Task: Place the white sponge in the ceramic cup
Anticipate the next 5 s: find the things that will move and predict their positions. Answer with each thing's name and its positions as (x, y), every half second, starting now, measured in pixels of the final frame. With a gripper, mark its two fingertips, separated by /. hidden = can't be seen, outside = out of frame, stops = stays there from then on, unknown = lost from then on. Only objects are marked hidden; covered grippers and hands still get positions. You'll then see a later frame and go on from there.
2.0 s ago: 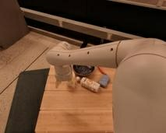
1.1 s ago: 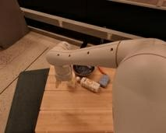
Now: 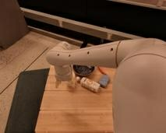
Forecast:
robot's right gripper: (58, 87)/(74, 86) (73, 78)/(89, 78) (80, 72)/(96, 73) (86, 74)/(101, 76) (95, 73)/(110, 76) (102, 74)/(115, 77) (104, 76)/(117, 79) (104, 74)/(117, 76) (103, 75)/(116, 75) (100, 77)/(113, 76) (98, 78)/(110, 79)

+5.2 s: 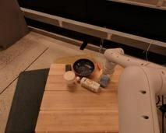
blue-grey sponge: (105, 81) (106, 79) (107, 78) (106, 70) (99, 66) (91, 65) (86, 65) (85, 64) (82, 58) (77, 62) (72, 66)
robot's right gripper: (98, 79)/(110, 80) (102, 79)/(107, 80) (108, 74)/(109, 74) (104, 65)/(105, 65) (96, 62)/(96, 62) (85, 61)/(86, 61) (86, 62)/(86, 61) (84, 58)/(85, 58) (80, 55)/(81, 55) (73, 59)/(74, 58) (69, 62)/(69, 62)

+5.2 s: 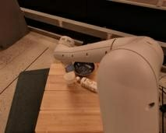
blue-grey sponge: (70, 67) (67, 70) (67, 71) (67, 71) (68, 72) (68, 73) (69, 75) (70, 74) (69, 75) (69, 77) (71, 77)
robot's right gripper: (67, 64)/(68, 63) (64, 66)/(65, 65) (64, 67)/(65, 66) (65, 67)/(66, 66) (66, 68)/(66, 67) (66, 68)/(67, 67) (67, 69)/(68, 68) (68, 69)/(69, 68) (67, 70)/(68, 69) (67, 72)/(70, 70) (65, 76)/(74, 68)

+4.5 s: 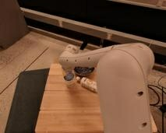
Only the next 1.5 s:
robot's right gripper: (67, 72)/(70, 70) (65, 76)/(74, 68) stops

